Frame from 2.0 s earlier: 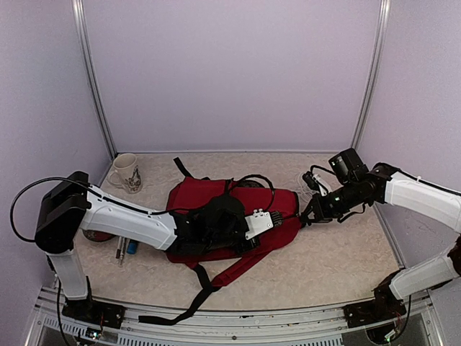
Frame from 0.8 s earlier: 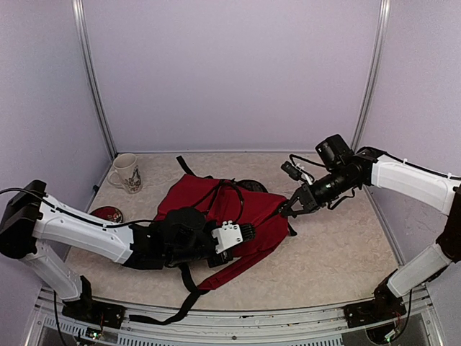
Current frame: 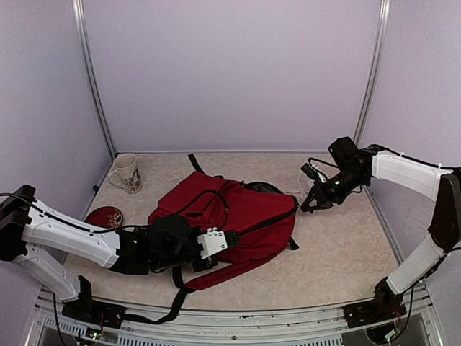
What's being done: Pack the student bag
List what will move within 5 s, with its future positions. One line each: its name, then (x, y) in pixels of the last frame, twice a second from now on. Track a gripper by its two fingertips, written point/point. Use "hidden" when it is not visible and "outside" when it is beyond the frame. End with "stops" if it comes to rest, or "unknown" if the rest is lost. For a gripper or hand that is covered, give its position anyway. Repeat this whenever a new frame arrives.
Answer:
red backpack: (223, 223) (222, 222) (222, 222) (225, 225) (223, 228) (220, 230) (221, 233) (222, 233) (221, 233) (219, 233) (216, 235)
robot's left gripper: (228, 243)/(228, 243) (243, 226)/(250, 255) (269, 222)/(275, 235) (270, 227)/(270, 227) (244, 242)/(244, 243) (223, 239)/(226, 259) (242, 234)/(246, 262) (270, 221)/(281, 246) (274, 233)/(274, 233) (262, 237)/(262, 237) (255, 237)/(255, 237)
robot's right gripper: (304, 208)/(304, 208) (289, 210)/(289, 210) (289, 209)/(289, 209) (301, 202)/(301, 202) (298, 205)/(298, 205) (292, 212)/(292, 212) (289, 212)/(289, 212) (289, 212)/(289, 212) (290, 211)/(290, 211) (289, 213)/(289, 213) (285, 216)/(285, 216)

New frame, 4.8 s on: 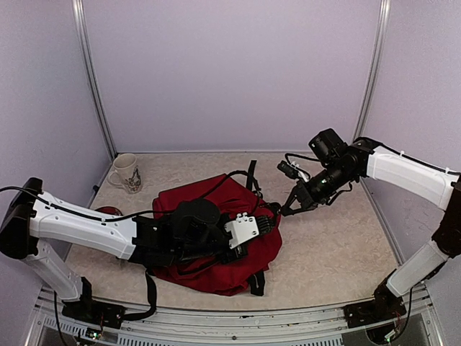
red backpack: (218, 234) (214, 237) (212, 238) (212, 239) (209, 246) (208, 250) (209, 251) (209, 251) (209, 251) (212, 246) (217, 239)
robot's left gripper: (259, 237)/(259, 237) (253, 249)/(253, 249) (248, 254)/(248, 254) (246, 251)/(246, 251) (232, 278)/(232, 278) (230, 286)/(229, 294) (229, 272)/(229, 300) (176, 200)/(203, 218) (160, 218)/(184, 225) (199, 196)/(199, 197) (182, 169)/(203, 182)
robot's right gripper: (285, 211)/(285, 211) (274, 238)/(274, 238) (277, 239)/(277, 239) (281, 224)/(281, 224) (302, 206)/(302, 206) (280, 226)/(282, 225) (269, 252)/(272, 247) (258, 236)/(267, 231) (254, 257)/(255, 257) (244, 245)/(244, 245) (252, 234)/(258, 231)

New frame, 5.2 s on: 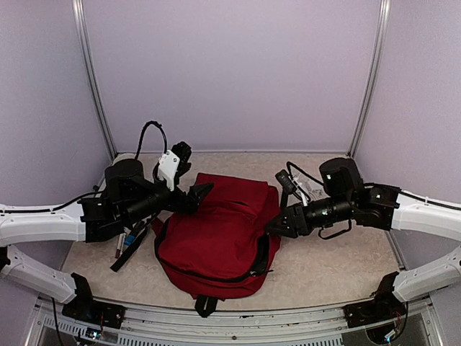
red backpack: (218, 236) (220, 236) (222, 236) (222, 236) (222, 236) (222, 236) (223, 235) (225, 234) (225, 235) (227, 236) (254, 243)
robot's left gripper: (191, 166)/(212, 185) (226, 258)/(232, 285) (223, 264)/(227, 287) (225, 274)/(225, 277) (225, 275)/(226, 275) (224, 276)/(224, 276) (229, 273)/(229, 273) (228, 275)/(229, 276) (225, 274)/(228, 306) (174, 172)/(196, 181) (180, 212)/(199, 221)
robot's right gripper: (264, 229)/(270, 226) (261, 278)/(268, 271) (260, 273)/(265, 265) (261, 294)/(268, 287) (245, 294)/(253, 288) (260, 270)/(260, 270) (289, 243)/(289, 243) (291, 225)/(291, 225) (296, 215)/(303, 215) (288, 201)/(300, 205) (270, 207)/(277, 211)

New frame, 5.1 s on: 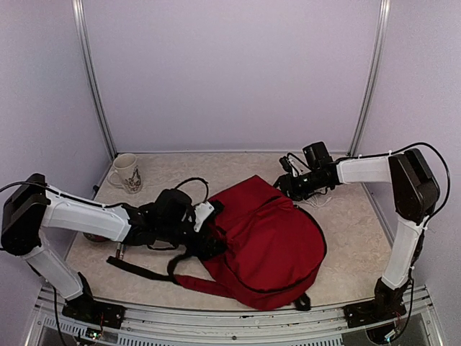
red backpack: (262, 244) (274, 248) (274, 248) (273, 250) (276, 258) (274, 259) (272, 260) (271, 260) stops
robot's left gripper: (212, 233)/(226, 249) (236, 244)/(242, 271) (214, 191)/(229, 206) (219, 217)/(233, 231) (227, 260)/(233, 283) (225, 223)/(233, 252) (231, 194)/(247, 212) (230, 223)/(236, 231) (210, 206)/(225, 224) (291, 260)/(296, 285) (288, 260)/(291, 268)
robot's right gripper: (268, 194)/(277, 197) (287, 162)/(302, 162) (297, 210)/(319, 209) (312, 232)/(334, 234) (272, 192)/(284, 193) (274, 163)/(286, 162) (300, 226)/(323, 227) (305, 220)/(311, 221) (271, 183)/(278, 184) (294, 203)/(302, 204) (298, 202)/(307, 202)

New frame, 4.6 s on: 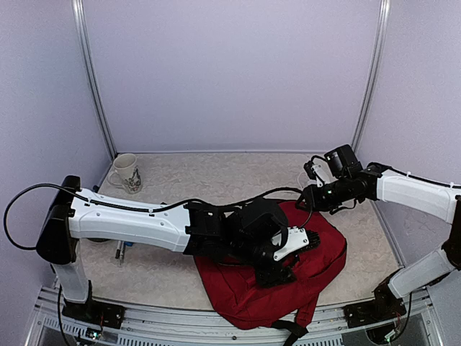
robot's left gripper: (288, 259)/(294, 280) (289, 261)/(290, 264) (284, 244)/(284, 244) (283, 240)/(283, 240) (282, 241)/(282, 241) (274, 237)/(279, 255) (279, 240)/(279, 244) (279, 233)/(280, 246) (279, 237)/(279, 237) (275, 231)/(275, 231) (271, 225)/(271, 225)
robot's right gripper: (296, 206)/(304, 206) (298, 202)/(307, 202) (288, 220)/(295, 218) (295, 241)/(301, 239) (286, 252)/(294, 249) (288, 246)/(291, 246) (288, 247)/(291, 246) (288, 247)/(290, 246) (289, 245)/(295, 242) (295, 243)/(296, 243) (294, 238)/(294, 238)

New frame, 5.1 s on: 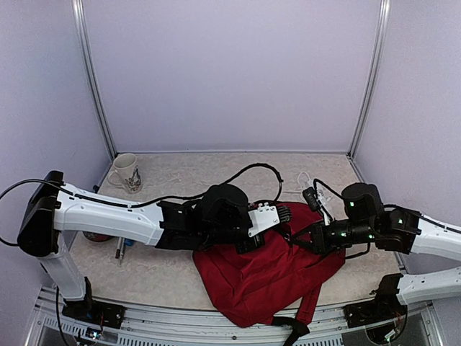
robot's left gripper: (270, 226)/(270, 226) (275, 233)/(275, 233) (279, 241)/(279, 241) (280, 265)/(280, 265) (280, 264)/(280, 271) (267, 203)/(274, 225) (252, 204)/(270, 223) (245, 211)/(261, 225) (251, 222)/(252, 222) stops
robot's right gripper: (292, 240)/(292, 239) (290, 242)/(297, 238) (283, 229)/(292, 226) (289, 230)/(289, 230) (288, 226)/(288, 226) (287, 225)/(287, 225) (287, 224)/(287, 224) (295, 220)/(295, 220) (298, 175)/(322, 175) (302, 184)/(324, 181) (303, 190)/(314, 188)

